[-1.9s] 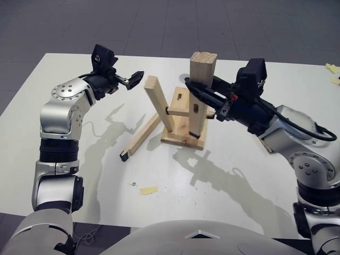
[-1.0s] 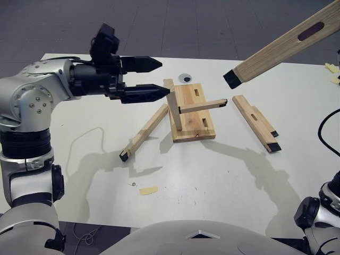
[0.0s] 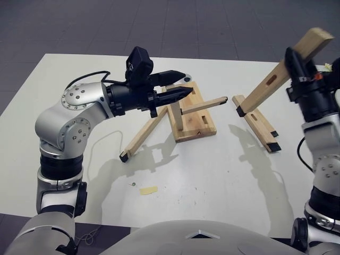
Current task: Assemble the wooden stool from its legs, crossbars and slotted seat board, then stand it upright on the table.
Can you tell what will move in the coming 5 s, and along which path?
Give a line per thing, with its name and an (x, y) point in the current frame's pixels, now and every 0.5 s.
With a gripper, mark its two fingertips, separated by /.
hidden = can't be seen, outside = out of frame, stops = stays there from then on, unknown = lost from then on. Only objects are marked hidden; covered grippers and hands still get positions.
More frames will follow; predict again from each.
slotted wooden seat board: (190, 111) (188, 111) (182, 110) (175, 110) (172, 110) (171, 111) (173, 113) (177, 118) stops
wooden stool leg: (175, 107) (181, 109) (185, 110) (185, 109) (184, 107) (180, 106) (178, 110) (181, 115) (182, 117) stops
short wooden crossbar: (204, 106) (206, 102) (205, 97) (202, 95) (200, 93) (198, 93) (199, 98) (203, 103) stops
wooden stool leg: (283, 72) (261, 74) (241, 74) (244, 72) (245, 71) (244, 67) (233, 68) (227, 75) (225, 81) stops
wooden stool leg: (144, 133) (141, 136) (134, 143) (131, 148) stops
left gripper: (186, 75)/(193, 89) (190, 74)/(196, 80) (192, 76)/(197, 78) (188, 83)/(203, 98) (180, 84)/(200, 102) (174, 88)/(192, 102) (173, 98)/(189, 109) (175, 103)/(191, 115) (177, 105)/(193, 116) stops
right gripper: (288, 48)/(305, 50) (261, 54)/(276, 56) (236, 56)/(253, 57) (239, 53)/(256, 54) (241, 53)/(258, 53) (239, 49)/(256, 50) (228, 51)/(244, 51) (220, 59)/(237, 59) (218, 66)/(235, 65) stops

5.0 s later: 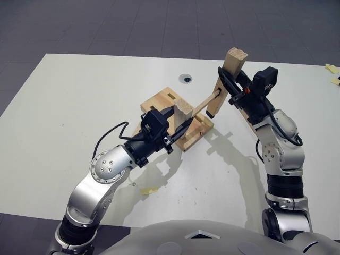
slotted wooden seat board: (177, 118) (178, 119) (178, 121) (178, 121) (178, 121) (179, 120) (184, 110) (185, 107) stops
wooden stool leg: (182, 118) (182, 118) (182, 118) (182, 119) (181, 119) (177, 116) (165, 101) (166, 97) (167, 96) (163, 93) (160, 90)
short wooden crossbar: (205, 104) (204, 105) (203, 104) (204, 102) (203, 107) (198, 109) (191, 103) (193, 100) (193, 101) (190, 100) (188, 99)
wooden stool leg: (226, 82) (226, 85) (225, 83) (225, 80) (223, 90) (220, 94) (218, 94) (222, 92) (223, 92) (220, 95) (218, 96)
left gripper: (177, 106)/(193, 118) (177, 106)/(193, 118) (176, 106)/(192, 117) (176, 107)/(192, 118) (175, 107)/(191, 119) (171, 104)/(186, 116) (157, 86)/(171, 99) outside (175, 36)/(204, 59) outside (105, 0)/(138, 0)
right gripper: (218, 67)/(236, 66) (219, 71)/(237, 71) (218, 68)/(236, 67) (220, 64)/(238, 64) (219, 76)/(236, 75) (215, 84)/(232, 81) (210, 91)/(226, 90) outside (230, 27)/(253, 31) (233, 20)/(255, 28) (214, 83)/(241, 81)

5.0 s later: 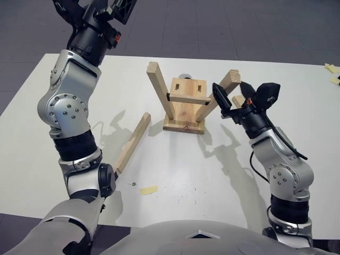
slotted wooden seat board: (186, 105) (221, 114) (223, 114) (223, 114) (226, 112) (220, 120) (212, 131) (210, 132) (206, 131) (201, 131) (199, 131)
wooden stool leg: (160, 90) (258, 66) (258, 65) (256, 65) (256, 61) (240, 64) (223, 70) (219, 71) (208, 72) (197, 72) (191, 72)
short wooden crossbar: (188, 99) (263, 88) (265, 85) (264, 84) (267, 79) (256, 81) (243, 87) (239, 87) (230, 85) (220, 83) (215, 82)
wooden stool leg: (218, 96) (277, 99) (284, 97) (283, 96) (287, 91) (281, 88) (270, 92) (266, 92) (256, 88) (247, 84) (241, 81)
wooden stool leg: (256, 124) (278, 118) stops
left gripper: (105, 0)/(138, 0) (121, 5)/(149, 0) (131, 12)/(161, 6) (127, 16)/(158, 12) (124, 18)/(155, 15) (125, 18)/(155, 15) (124, 19)/(155, 17) (122, 23)/(153, 21) (118, 29)/(148, 26) (114, 34)/(143, 31) (115, 38)/(143, 35)
right gripper: (214, 83)/(241, 81) (292, 0)/(337, 0) (236, 78)/(269, 74) (198, 131)/(219, 120) (207, 121)/(229, 111) (210, 120)/(231, 109) (209, 137)/(223, 124) (232, 136)/(246, 127) (258, 126)/(279, 121) (284, 116)/(311, 115) (298, 115)/(328, 116)

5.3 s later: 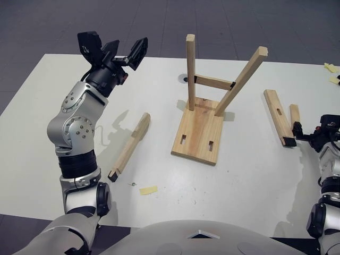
wooden stool leg: (130, 147) (130, 147) (130, 147) (130, 147) (130, 147) (130, 147) (130, 147) (130, 147) (130, 147) (132, 148) (143, 153)
short wooden crossbar: (296, 120) (294, 120) (295, 121) (301, 107) hidden hidden (188, 40) (177, 36) (132, 42) (121, 119) (133, 119)
left gripper: (119, 40)/(147, 37) (125, 41)/(154, 39) (124, 44)/(152, 44) (117, 51)/(144, 47) (122, 22)/(155, 20) (145, 3)/(175, 2) (173, 7)/(193, 5) (170, 11)/(181, 9) (117, 22)/(128, 21) (118, 108)/(124, 106) (129, 106)/(136, 105)
right gripper: (296, 122)/(324, 122) (287, 123)/(314, 122) (289, 125)/(300, 127) (295, 116)/(307, 117) (283, 45)/(302, 45) (251, 21)/(271, 18) (212, 57)/(228, 48) (198, 71)/(213, 59) (204, 72)/(225, 54) (212, 81)/(247, 56) (212, 85)/(248, 60)

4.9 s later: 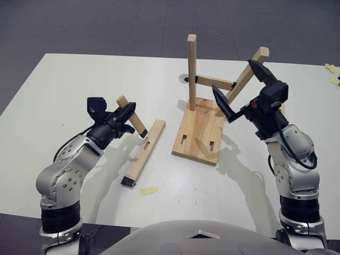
wooden stool leg: (143, 153) (143, 153) (143, 152) (142, 152) (139, 148) (122, 131) (118, 126) stops
short wooden crossbar: (132, 117) (134, 126) (136, 128) (137, 129) (134, 129) (116, 110) (112, 107) stops
left gripper: (129, 104)/(135, 103) (130, 113)/(136, 112) (133, 115)/(139, 114) (135, 118)/(142, 117) (133, 118)/(139, 118) (113, 101)/(120, 100) (107, 87)/(118, 87) (105, 76)/(121, 76) (100, 64)/(121, 64) (90, 51)/(115, 48) (79, 37)/(109, 32)
right gripper: (212, 84)/(248, 60) (212, 86)/(247, 62) (212, 87)/(247, 62) (214, 84)/(250, 58) (213, 80)/(249, 54) (208, 77)/(246, 49) (208, 75)/(246, 47) (209, 73)/(247, 45) (209, 72)/(247, 44) (207, 74)/(245, 47) (205, 76)/(243, 49)

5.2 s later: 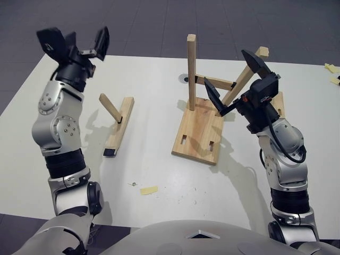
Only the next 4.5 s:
wooden stool leg: (120, 126) (120, 127) (120, 128) (119, 128) (118, 127) (112, 125) (96, 24) (133, 33) (169, 43) (199, 50)
short wooden crossbar: (111, 108) (116, 110) (118, 110) (115, 110) (112, 110) (105, 107) (89, 16) (114, 29) (138, 42) (158, 52)
left gripper: (75, 32)/(106, 26) (68, 49)/(96, 42) (71, 72)/(96, 66) (89, 102)/(109, 103) (108, 133)/(122, 140) (99, 129)/(112, 137) (84, 22)/(106, 27) (112, 39)/(131, 49) (141, 55)/(156, 70) (164, 69)/(176, 87)
right gripper: (205, 77)/(242, 50) (204, 78)/(242, 52) (205, 80)/(243, 55) (206, 84)/(245, 62) (207, 88)/(246, 69) (207, 87)/(248, 69) (219, 54)/(252, 52) (214, 36)/(243, 36) (209, 17)/(233, 21) (205, 2)/(226, 8)

